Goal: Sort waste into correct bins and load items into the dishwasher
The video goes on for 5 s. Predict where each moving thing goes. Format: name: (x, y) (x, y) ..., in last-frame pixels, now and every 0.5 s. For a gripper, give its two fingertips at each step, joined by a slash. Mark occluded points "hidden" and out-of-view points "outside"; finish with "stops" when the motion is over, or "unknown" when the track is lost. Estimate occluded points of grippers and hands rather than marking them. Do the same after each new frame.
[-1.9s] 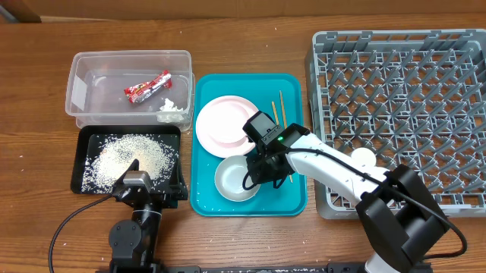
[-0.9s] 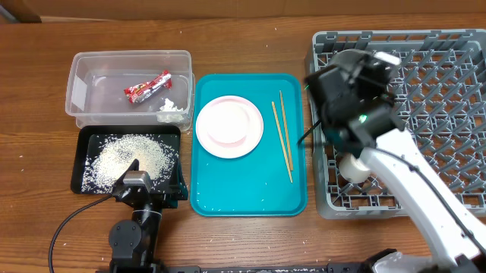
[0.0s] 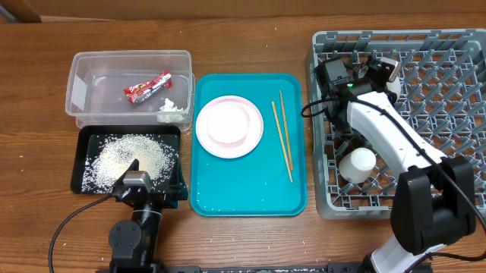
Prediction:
grey bowl: (381, 85) (379, 91) (362, 102) (356, 110) (355, 111) (355, 111) (355, 111) (355, 111) (355, 111) hidden hidden
small pink bowl: (228, 123) (228, 123) (228, 123) (228, 123) (229, 125) (261, 97) (418, 55) (430, 93) (413, 96) stops
robot's right gripper: (395, 101)/(396, 101) (393, 111)/(393, 111) (360, 122)/(379, 127) (267, 111)/(291, 110) (246, 135)/(253, 134) (287, 106)/(287, 106) (440, 84)/(441, 84) (443, 110)/(443, 110) (427, 107)/(428, 107) (429, 108)/(429, 108) (425, 102)/(425, 102)

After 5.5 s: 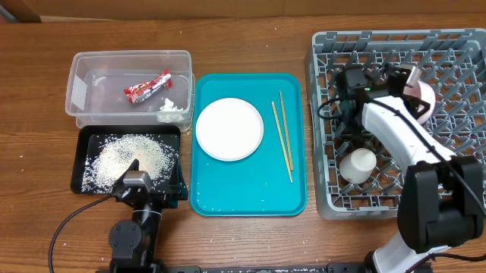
small pink bowl: (416, 100) (395, 97) (379, 94) (373, 92) (373, 92) (373, 92) (373, 92) (373, 92) hidden (373, 92) (373, 92)
pale pink plate: (229, 130) (229, 130) (229, 130) (229, 130) (226, 143) (289, 74) (456, 51) (451, 74) (418, 78) (418, 61) (418, 61)
robot's right gripper: (429, 109)/(429, 109) (402, 107)/(417, 110) (351, 100)/(376, 102) (256, 127)/(276, 125) (260, 139)/(260, 139) (342, 83)/(342, 83) (476, 86)/(476, 86) (465, 89)/(466, 89) (426, 89)/(432, 89) (354, 90)/(380, 89) (283, 137)/(294, 133)

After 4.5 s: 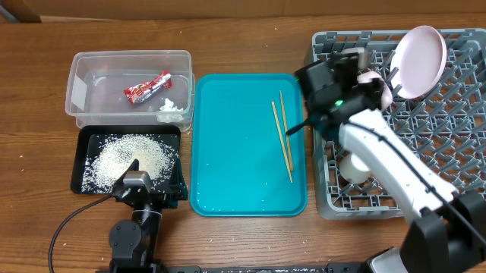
wooden chopstick: (282, 142) (282, 142) (279, 144) (279, 130) (304, 99) (333, 91) hidden hidden hidden hidden hidden
wooden chopstick: (286, 130) (286, 130) (286, 130) (286, 130) (286, 130) (286, 130) (285, 130) (285, 130) (282, 102) (333, 90) hidden
robot's right gripper: (354, 90)/(380, 89) (283, 137)/(294, 133) (277, 147)/(285, 144) (280, 153)/(281, 153) (328, 89)/(328, 89) (313, 105)/(327, 103) (282, 122)/(295, 118) (285, 136)/(286, 136) (288, 106)/(288, 106) (333, 101)/(333, 101) (323, 97)/(339, 97)

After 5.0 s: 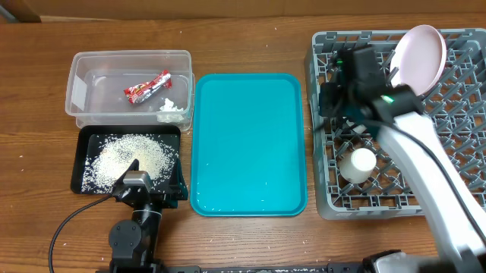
robot's right gripper: (323, 97)/(339, 97) (325, 134)/(367, 120) (365, 122)/(417, 114) (355, 146)/(398, 142) (354, 149)/(394, 143) (347, 153)/(385, 149) stops

